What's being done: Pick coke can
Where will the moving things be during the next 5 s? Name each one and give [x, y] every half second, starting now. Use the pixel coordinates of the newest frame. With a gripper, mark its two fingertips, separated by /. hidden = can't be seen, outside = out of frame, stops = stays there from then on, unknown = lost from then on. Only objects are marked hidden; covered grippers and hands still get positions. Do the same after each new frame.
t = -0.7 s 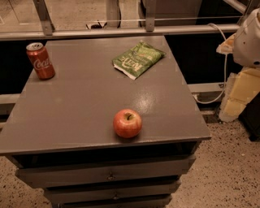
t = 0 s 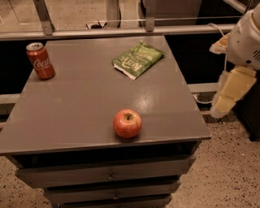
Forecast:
red coke can: [41, 61] [41, 61] [41, 61] [41, 61] [41, 61] [41, 61] [41, 61] [41, 61] [41, 61] [42, 59] [48, 53]
robot gripper: [215, 114]/[210, 50] [175, 101]/[175, 46] [134, 89]/[140, 42] [126, 86]/[134, 39] [106, 80]/[116, 37] [80, 73]/[92, 36] [55, 72]/[69, 39] [42, 71]/[56, 43] [30, 70]/[44, 47] [26, 67]/[37, 48] [33, 58]/[41, 44]

